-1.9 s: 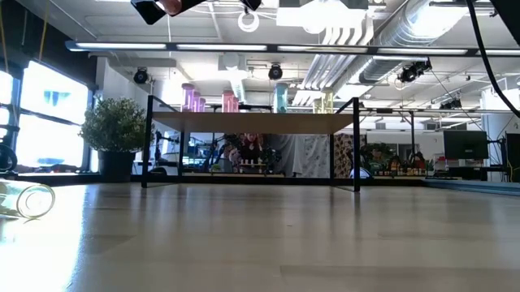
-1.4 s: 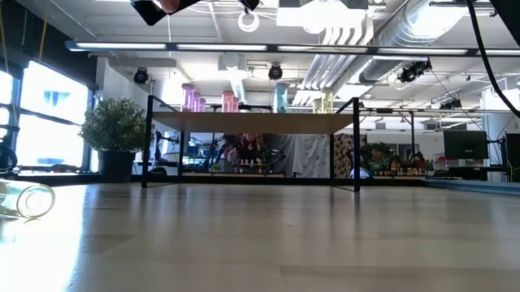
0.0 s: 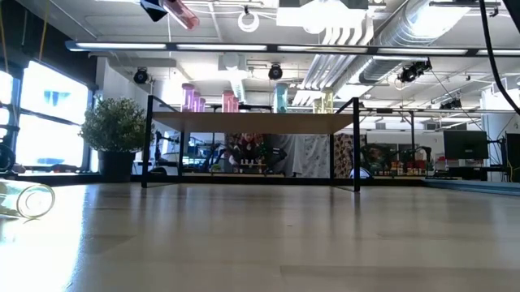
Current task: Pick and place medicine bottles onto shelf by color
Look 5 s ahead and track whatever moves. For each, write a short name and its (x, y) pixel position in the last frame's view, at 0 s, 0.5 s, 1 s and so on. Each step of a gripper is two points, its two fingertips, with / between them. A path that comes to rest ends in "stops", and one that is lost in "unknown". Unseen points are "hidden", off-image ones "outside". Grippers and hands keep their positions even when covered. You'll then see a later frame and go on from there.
pink translucent bottle: (180, 11) (197, 29) (214, 46) (220, 68) (223, 90) (225, 97) stops
robot's left gripper: (182, 15)/(177, 6) (193, 23)/(192, 17) (214, 44)/(213, 40) (221, 64)/(219, 63) (225, 85)/(222, 84) (225, 89)/(222, 88) (226, 91)/(222, 91) (229, 91)/(224, 91) stops
robot's right gripper: outside (265, 4)/(279, 10) (285, 23)/(296, 26) (288, 28)/(298, 31) stops

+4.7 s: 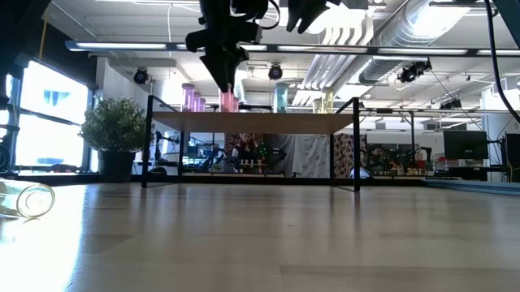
robot's left gripper: (230, 90)/(225, 90) (232, 90)/(227, 90) (232, 90)/(228, 90) (237, 84)/(232, 84) (242, 74)/(239, 74) (242, 44)/(240, 40) (229, 14)/(226, 5) outside outside outside outside
robot's right gripper: (290, 32)/(300, 34) (290, 32)/(300, 34) (290, 32)/(300, 34) (291, 32)/(300, 34) (292, 33)/(302, 35) (293, 33)/(303, 34) (291, 27)/(300, 33) (286, 3)/(296, 17) outside outside outside

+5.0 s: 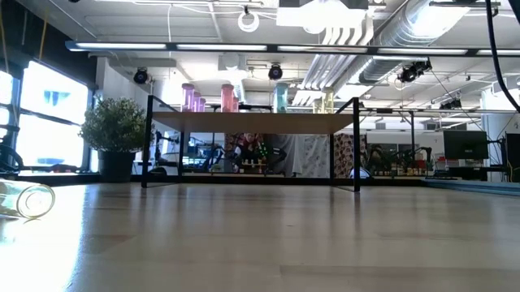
yellow translucent bottle: (19, 199) (19, 199) (19, 199) (19, 199) (19, 199) (19, 199) (18, 198) (14, 197) (46, 152) (168, 46) (276, 6)
robot's left gripper: outside (69, 11)/outside (83, 63)/(44, 36) (87, 124)/(37, 109) (73, 168)/(17, 165) (77, 209)/(22, 216) (72, 218)/(25, 223) (52, 221)/(25, 222) (58, 198)/(41, 185) (205, 90)/(217, 64) (294, 22)/(301, 6)
robot's right gripper: outside outside outside/(269, 18) (263, 12)/(274, 27) (264, 12)/(275, 28) (264, 13)/(275, 28) (264, 13)/(275, 28) (264, 13)/(275, 28) outside/(288, 8) outside outside

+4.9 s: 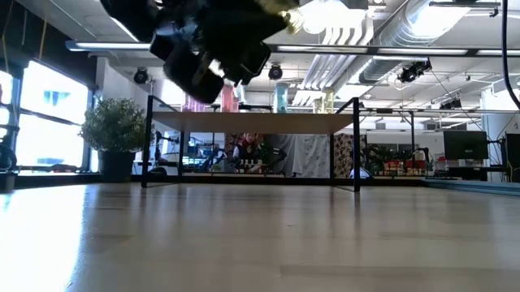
robot's left gripper: (284, 38)/(293, 20) outside outside outside outside outside outside outside outside outside outside

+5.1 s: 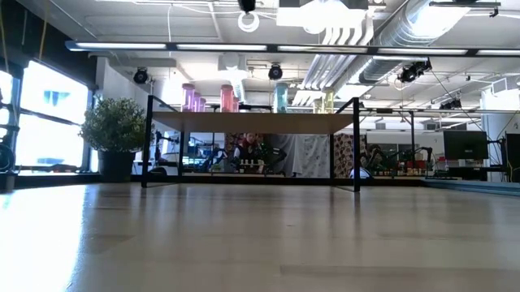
yellow translucent bottle: hidden hidden hidden (326, 20) (326, 61) (329, 87) (328, 94) (326, 98) (326, 98) (327, 97) (332, 85)
yellow translucent bottle: (327, 101) (327, 101) (327, 101) (327, 101) (327, 101) (327, 101) (327, 101) (327, 101) (327, 101) (326, 102) (317, 111)
robot's left gripper: outside outside outside outside (236, 11)/outside (221, 18)/(227, 11) (220, 24)/(226, 18) stops
robot's right gripper: outside outside outside (311, 13)/(320, 19) (323, 52)/(334, 55) (323, 79)/(334, 82) (320, 89)/(331, 90) (319, 95)/(329, 96) (318, 94)/(328, 95) (320, 94)/(330, 95) (322, 79)/(332, 81)

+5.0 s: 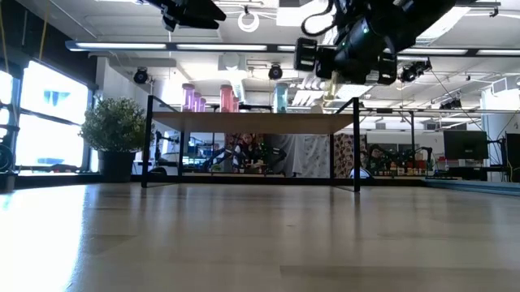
yellow translucent bottle: (332, 85) (326, 51) (307, 10) (313, 41) (297, 115) (298, 165) (303, 172) (307, 180) (300, 179) (289, 188) (279, 191)
robot's left gripper: (219, 24)/(226, 18) (223, 21)/(228, 12) (229, 2)/outside outside stops
robot's right gripper: (322, 79)/(332, 81) (320, 48)/(329, 52) outside/(304, 9) (302, 31)/(309, 40) (286, 104)/(296, 111) (286, 151)/(296, 154) (286, 168)/(296, 169) (285, 176)/(295, 179) (279, 169)/(289, 173) (270, 175)/(283, 184) (262, 142)/(276, 156)

